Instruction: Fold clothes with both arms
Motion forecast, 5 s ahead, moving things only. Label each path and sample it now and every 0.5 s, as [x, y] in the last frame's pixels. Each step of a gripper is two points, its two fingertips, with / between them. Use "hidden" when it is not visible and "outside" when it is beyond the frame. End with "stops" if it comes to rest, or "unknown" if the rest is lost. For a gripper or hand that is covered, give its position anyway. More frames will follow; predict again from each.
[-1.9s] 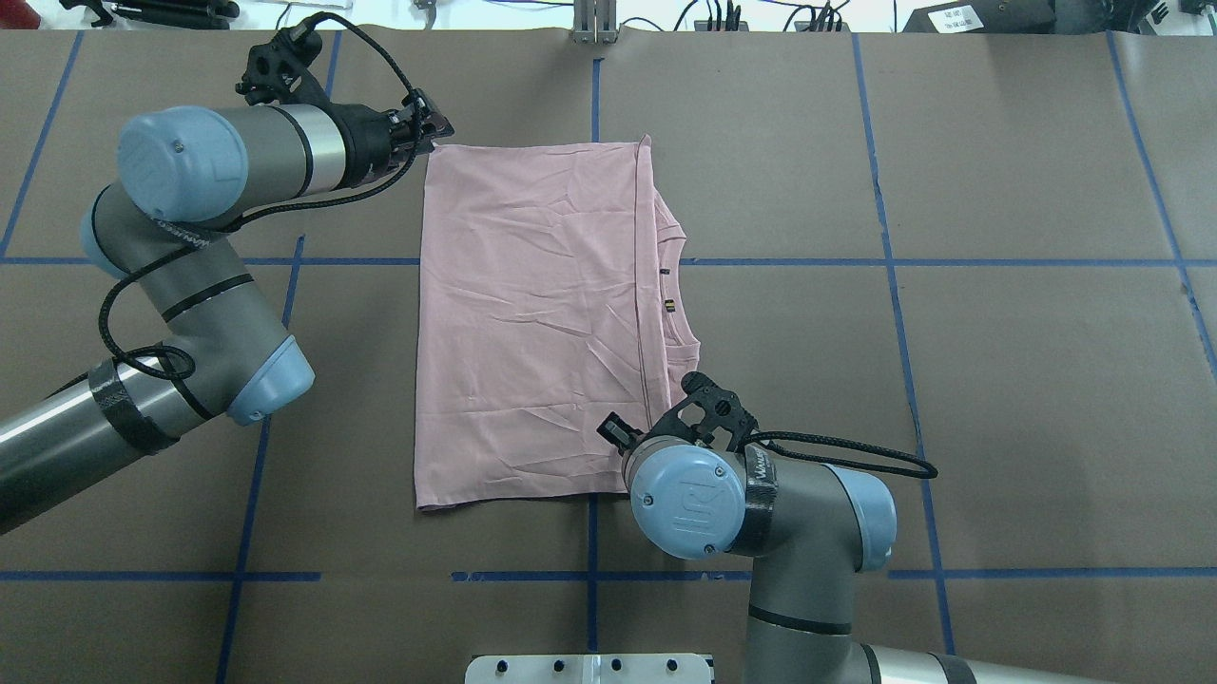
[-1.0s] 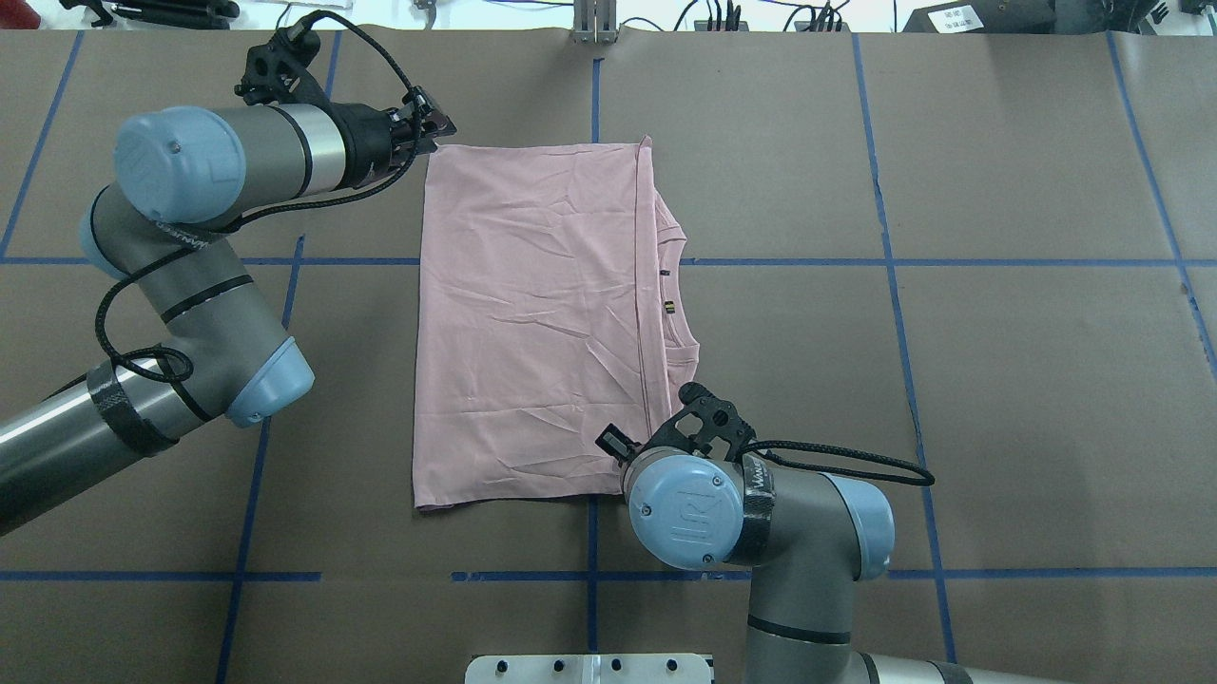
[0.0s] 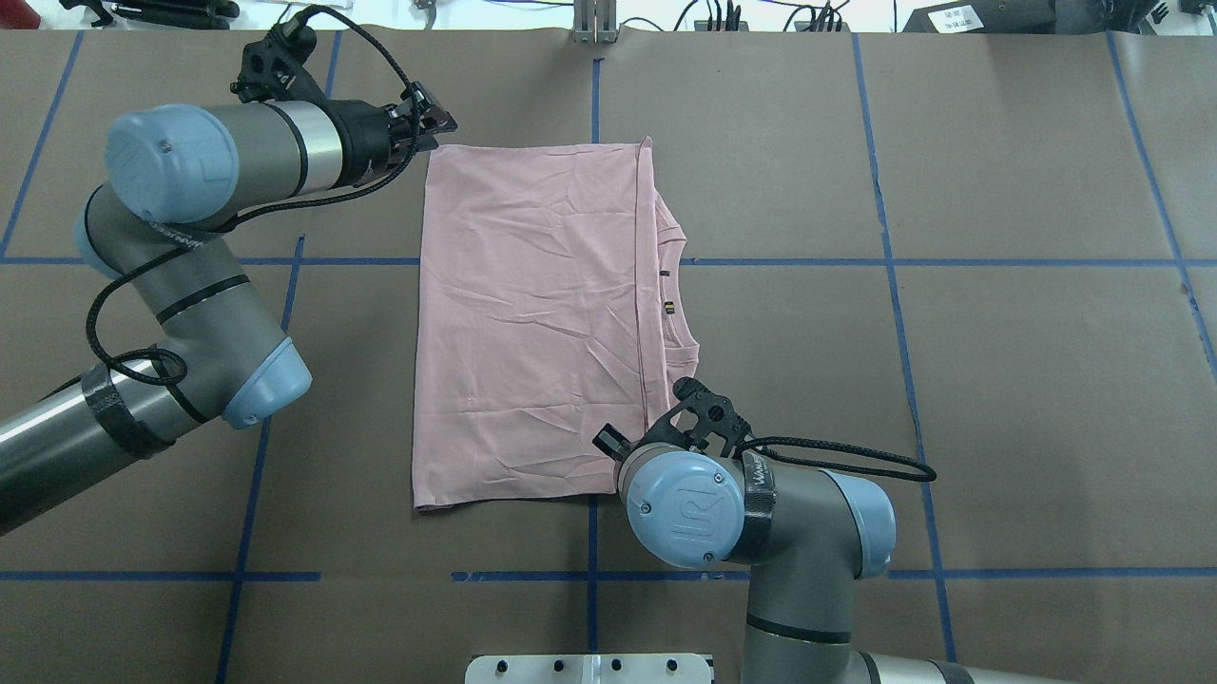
pink shirt: [544, 319] [544, 319] [548, 330] [550, 335] [551, 337] [551, 337] [555, 346] [567, 376] [580, 406] [579, 387] [577, 366]
robot's left gripper: [433, 139]/[450, 122] [406, 170]/[423, 153] [397, 303]/[421, 283] [392, 435]/[430, 411] [409, 506]/[448, 483] [407, 527]/[444, 506] [418, 527]/[438, 515] [430, 522]/[431, 521] [449, 535]/[450, 534] [453, 440]/[454, 439] [457, 341]/[457, 340]
robot's right gripper: [634, 461]/[634, 462] [633, 454]/[634, 455] [636, 472]/[637, 473] [639, 478]/[640, 479] [637, 479]/[638, 480] [636, 478]/[637, 479] [637, 478]/[638, 479] [642, 480]/[643, 481] [685, 525]/[686, 526] [683, 420]/[684, 422] [640, 298]/[642, 299]

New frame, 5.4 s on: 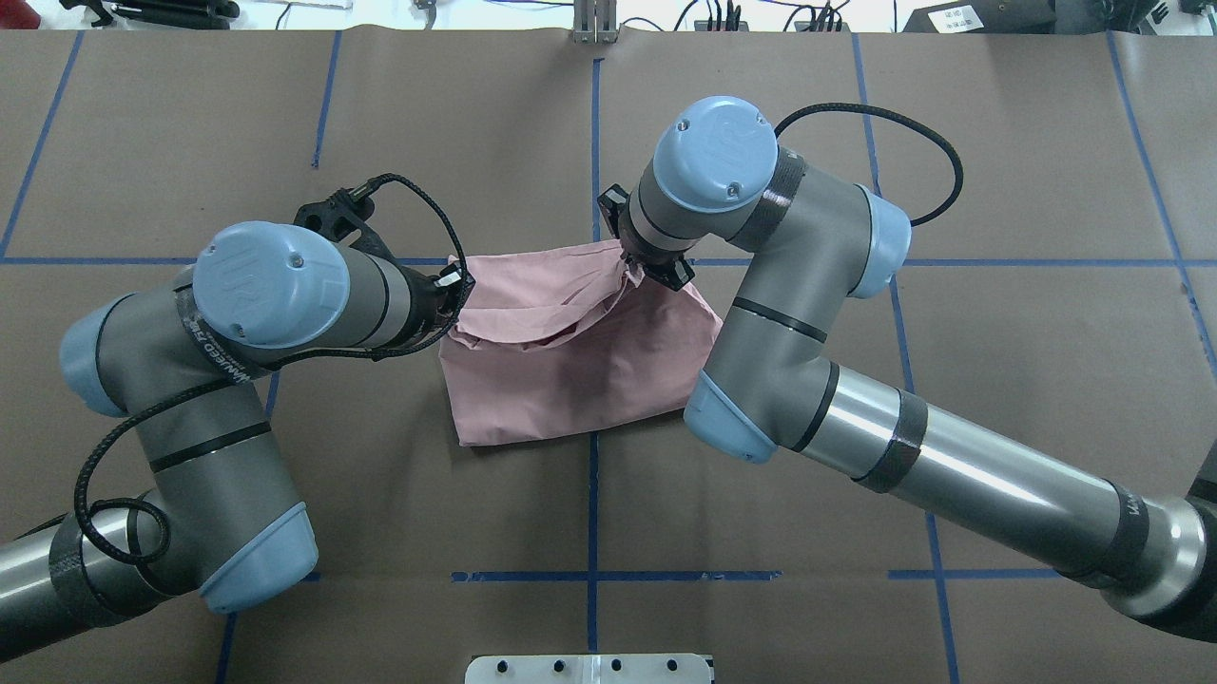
pink shirt: [576, 348] [579, 333] [581, 318] stops
robot's left gripper: [449, 316]/[450, 315] [455, 284]/[456, 284] [435, 229]/[436, 228] [362, 184]/[409, 158] [227, 208]/[290, 196] outside outside outside outside outside outside
robot's right gripper: [628, 259]/[629, 260] [646, 233]/[647, 234] [648, 209]/[654, 216] [695, 140]/[732, 175] [867, 116]/[924, 150] [1135, 122]/[1206, 126] outside outside outside outside outside

